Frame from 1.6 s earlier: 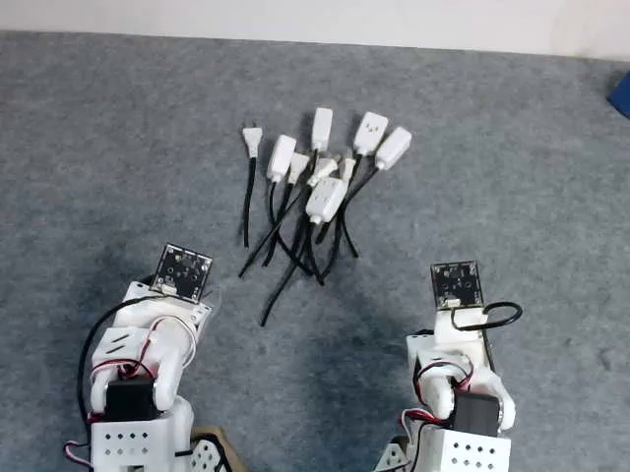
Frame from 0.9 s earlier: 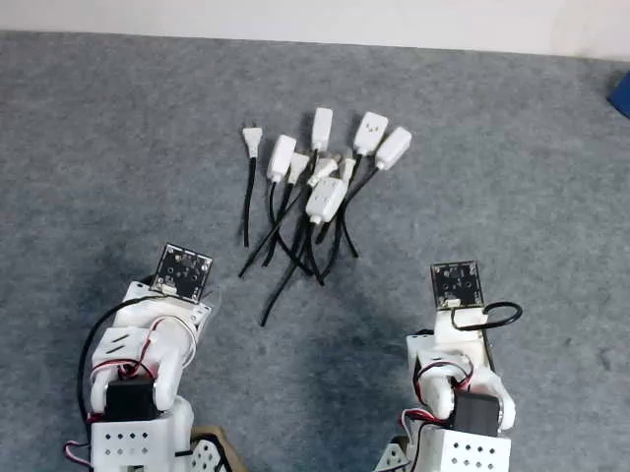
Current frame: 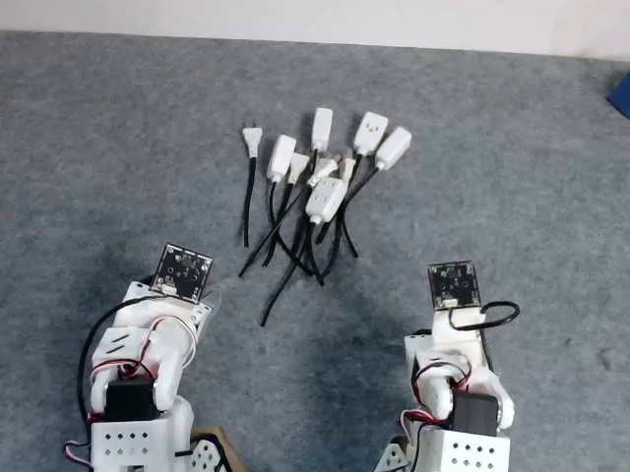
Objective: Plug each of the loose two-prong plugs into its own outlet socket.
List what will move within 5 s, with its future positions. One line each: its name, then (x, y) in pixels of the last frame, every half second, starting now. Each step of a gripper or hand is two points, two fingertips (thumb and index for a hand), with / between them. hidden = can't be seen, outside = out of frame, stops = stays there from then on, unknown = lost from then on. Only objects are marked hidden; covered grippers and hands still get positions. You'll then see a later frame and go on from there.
left gripper: (219, 292)/(209, 290) (219, 303)/(209, 300) (219, 310)/(210, 306) (186, 290)/(176, 289) (143, 282)/(133, 282) (160, 275)/(147, 274) (208, 247)/(196, 244) (285, 217)/(277, 212) (322, 209)/(314, 206) (345, 239)/(337, 234) (315, 266)/(306, 261)
right gripper: (440, 319)/(450, 319) (441, 308)/(450, 308) (441, 298)/(451, 297) (440, 296)/(450, 295) (443, 294)/(452, 293) (437, 264)/(447, 263) (409, 235)/(419, 233) (375, 232)/(385, 230) (457, 228)/(467, 229) (455, 260)/(465, 261) (448, 279)/(458, 279)

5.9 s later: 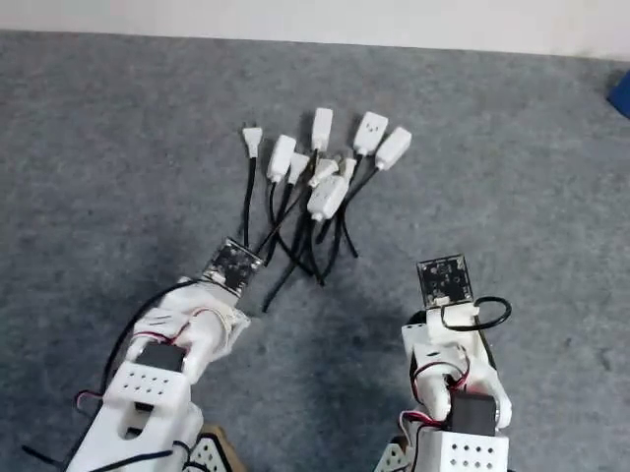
right gripper: (437, 313)/(447, 312) (437, 313)/(447, 312) (437, 313)/(447, 312) (437, 313)/(447, 312) (369, 344)/(378, 339) (348, 346)/(356, 340) (374, 325)/(383, 321) (435, 313)/(445, 312) stops
hand on the right: outside outside outside outside outside outside outside outside (369, 262)/(347, 249) (283, 301)/(265, 282) (289, 266)/(287, 256)

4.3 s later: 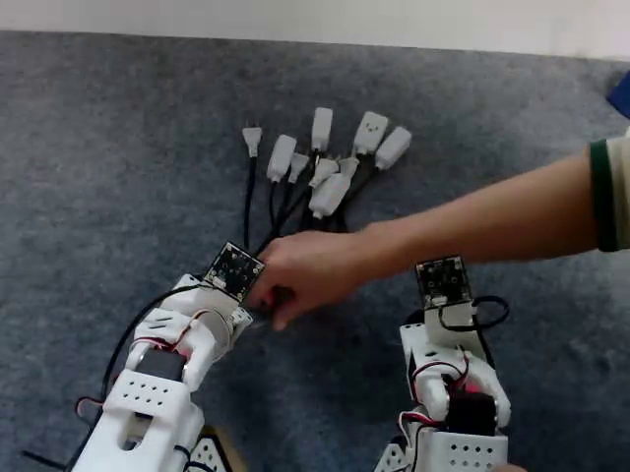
left gripper: (270, 315)/(260, 309) (270, 314)/(260, 308) (274, 312)/(264, 306) (278, 310)/(268, 304) (282, 308)/(272, 302) (278, 311)/(267, 305) (274, 313)/(264, 307) stops
hand on the left: outside (458, 433)/(431, 417) (390, 390)/(362, 388) (323, 347)/(293, 359) (256, 304)/(224, 329) (254, 320)/(226, 338) (254, 337)/(228, 348) (274, 343)/(247, 351) (328, 285)/(298, 289) (381, 228)/(350, 227) (440, 182)/(409, 175)
hand on the right: (277, 326)/(248, 303) (291, 262)/(289, 252) (286, 273)/(283, 264) (282, 285)/(276, 275) (277, 297)/(270, 287) (297, 261)/(290, 251) (310, 243)/(304, 234) (317, 281)/(311, 275) (403, 257)/(397, 251) (489, 234)/(483, 227) (562, 207)/(555, 206)

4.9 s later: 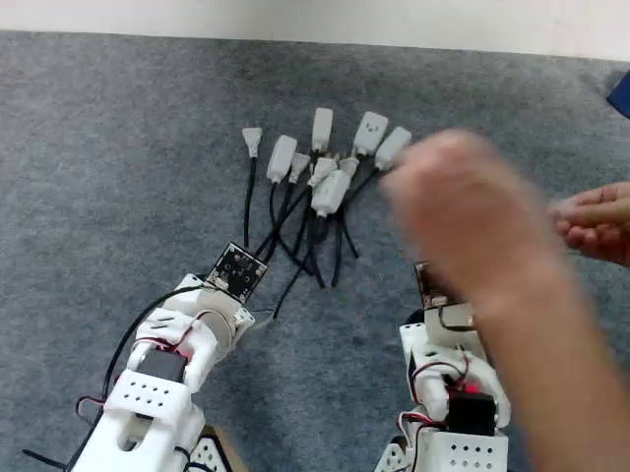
white two-prong plug with black cord: (342, 210) (342, 210) (342, 210) (342, 210) (342, 210) (342, 210) (342, 210) (342, 210) (343, 196) (343, 186) (343, 186)
white two-prong plug with black cord: (311, 218) (311, 218) (311, 218) (311, 218) (311, 218) (311, 218) (311, 218) (311, 218) (312, 206) (313, 199) (313, 199)
hand on the left: (423, 182)/(392, 177) (506, 182)/(479, 168) (576, 187)/(550, 166) (365, 221)/(327, 193) (223, 259)/(184, 240) (217, 281)/(173, 277) (192, 298)/(134, 304) (185, 307)/(123, 317) stops
hand on the right: (557, 215)/(551, 208) (582, 172)/(570, 194) (604, 175)/(594, 200) outside (478, 220)/(460, 200) (417, 244)/(400, 235) (315, 285)/(300, 294) (271, 303)/(263, 311) (292, 293)/(285, 282) (298, 287)/(296, 273) (325, 270)/(328, 260)

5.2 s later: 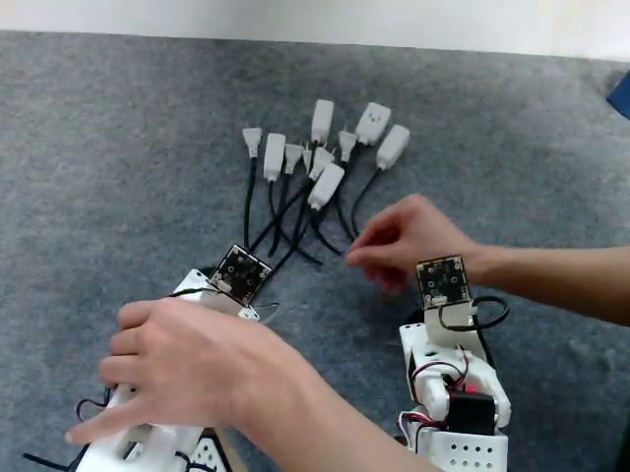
white two-prong plug with black cord: (250, 177) (250, 177) (250, 177) (251, 173) (254, 160) (256, 148) stops
hand on the left: (185, 307)/(123, 319) (187, 310)/(125, 322) (186, 311)/(124, 323) (185, 312)/(123, 324) (185, 312)/(123, 324) (186, 312)/(124, 324) (272, 296)/(204, 282) (399, 270)/(321, 222) outside outside outside
hand on the right: (346, 259)/(351, 248) (546, 195)/(565, 185) (362, 239)/(345, 226) (247, 262)/(219, 250) (240, 242)/(233, 232) (309, 184)/(313, 185) (413, 134)/(419, 149) outside outside outside outside

